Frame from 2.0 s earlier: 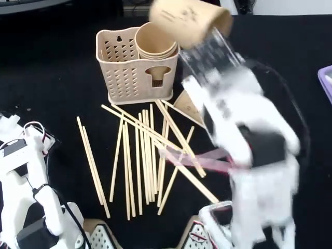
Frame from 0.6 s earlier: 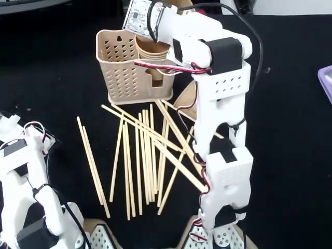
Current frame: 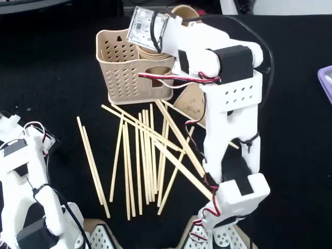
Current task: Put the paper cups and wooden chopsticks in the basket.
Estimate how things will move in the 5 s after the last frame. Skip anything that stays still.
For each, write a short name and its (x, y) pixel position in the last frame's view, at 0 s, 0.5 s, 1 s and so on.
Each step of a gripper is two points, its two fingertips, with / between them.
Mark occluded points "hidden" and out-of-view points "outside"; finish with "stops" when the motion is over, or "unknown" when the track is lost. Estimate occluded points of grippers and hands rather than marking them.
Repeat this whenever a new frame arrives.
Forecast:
brown paper cup: (170, 28) (167, 28) (163, 29) (162, 27) (159, 32) (157, 37) (157, 39) stops
right gripper: (178, 38)/(182, 32) (173, 36)/(177, 30) (168, 31)/(173, 26) (167, 20)/(173, 17) (159, 24)/(166, 21) (154, 30)/(162, 27) (153, 35)/(163, 32) (157, 38)/(171, 34) (172, 16)/(191, 13) (213, 55)/(231, 53) (208, 105)/(224, 101)

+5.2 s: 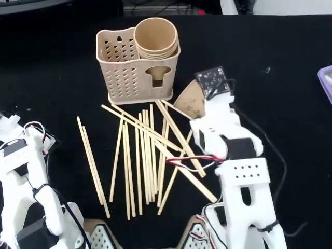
brown paper cup: (198, 104) (198, 104) (198, 104) (198, 104) (199, 104) (199, 107) (203, 110) (203, 109) (202, 107) (202, 107) (211, 108)
wooden chopstick: (200, 124) (200, 124) (200, 124) (200, 125) (199, 126) (199, 127) (199, 131) (199, 133) stops
right gripper: (203, 118)/(219, 113) (199, 112)/(215, 107) (192, 100)/(210, 97) (206, 103)/(223, 101) (209, 103)/(225, 101) (193, 94)/(210, 92) (197, 101)/(213, 98) (213, 99)/(228, 94) (218, 103)/(231, 98) (189, 104)/(200, 98) (204, 105)/(211, 101)

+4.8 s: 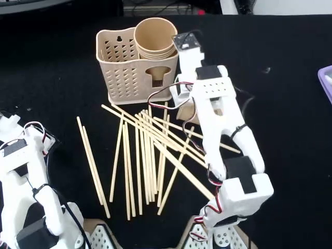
brown paper cup: (202, 107) (226, 110) (246, 111) (254, 104) (229, 66) (173, 33) (154, 27) (155, 33) (155, 37) stops
right gripper: (189, 105)/(196, 100) (227, 107)/(233, 102) (259, 107)/(264, 104) (266, 105)/(272, 102) (248, 62)/(256, 61) (191, 23)/(199, 22) (167, 20)/(175, 19) (167, 23)/(176, 21) (158, 24)/(169, 22) (149, 32)/(160, 29) (147, 38)/(159, 36)

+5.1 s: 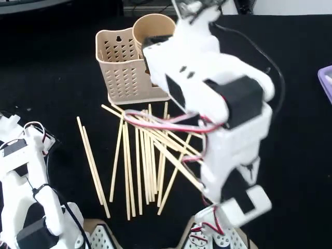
right gripper: (147, 39)/(159, 37) (149, 51)/(160, 49) (149, 58)/(158, 55) (150, 44)/(158, 43) (157, 49)/(164, 48) (166, 74)/(176, 72) (175, 100)/(187, 95) (175, 125)/(189, 118) (175, 150)/(191, 140) (175, 155)/(185, 146) (174, 151)/(184, 144)

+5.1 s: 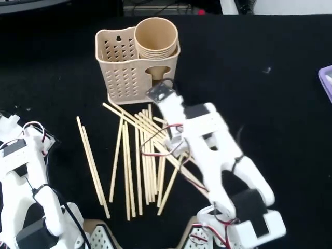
wooden chopstick: (176, 141) (166, 144) (176, 140) (186, 136) (184, 141) (182, 144) (181, 143) (184, 131) (176, 103) (148, 61) (116, 25)
wooden chopstick: (172, 143) (164, 149) (187, 160) (209, 170) (212, 173) (211, 174) (210, 175) hidden hidden hidden hidden
wooden chopstick: (141, 128) (139, 131) (143, 137) (147, 144) (147, 145) stops
wooden chopstick: (147, 128) (145, 130) (147, 133) (150, 136) (150, 137) stops
wooden chopstick: (183, 169) (162, 151) (156, 154) (151, 156) (149, 161) stops
wooden chopstick: (186, 174) (187, 186) (183, 185) (179, 185) (177, 187) stops
right gripper: (173, 150)/(184, 143) (163, 155)/(170, 147) (177, 157)/(185, 149) (190, 159)/(200, 151) (192, 163)/(203, 154) (191, 164)/(201, 155) (192, 161)/(198, 155) (201, 153)/(205, 149) (195, 130)/(200, 126) (144, 59)/(151, 57) (106, 9)/(114, 8)

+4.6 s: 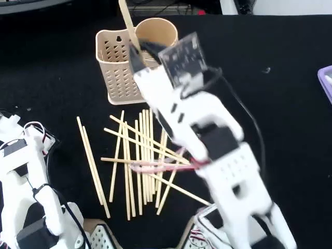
wooden chopstick: (141, 52) (110, 18) (116, 30) (122, 42) (125, 51) (126, 54) (127, 57) stops
wooden chopstick: (149, 163) (149, 163) (149, 163) (149, 163) (149, 163) (149, 163) (149, 163) (149, 163) (149, 163) (150, 161) (153, 155)
wooden chopstick: (177, 188) (177, 188) (177, 188) (177, 188) (177, 188) (177, 188) (177, 188) (177, 188) (178, 188) (176, 197) (167, 217)
right gripper: (132, 43)/(139, 40) (99, 1)/(108, 0) (101, 12)/(114, 9) (103, 23)/(121, 18) (111, 47)/(131, 40) (131, 90)/(148, 81) (150, 132)/(165, 123) (156, 162)/(169, 150) (152, 176)/(163, 162) (152, 174)/(161, 161) (159, 165)/(165, 159)

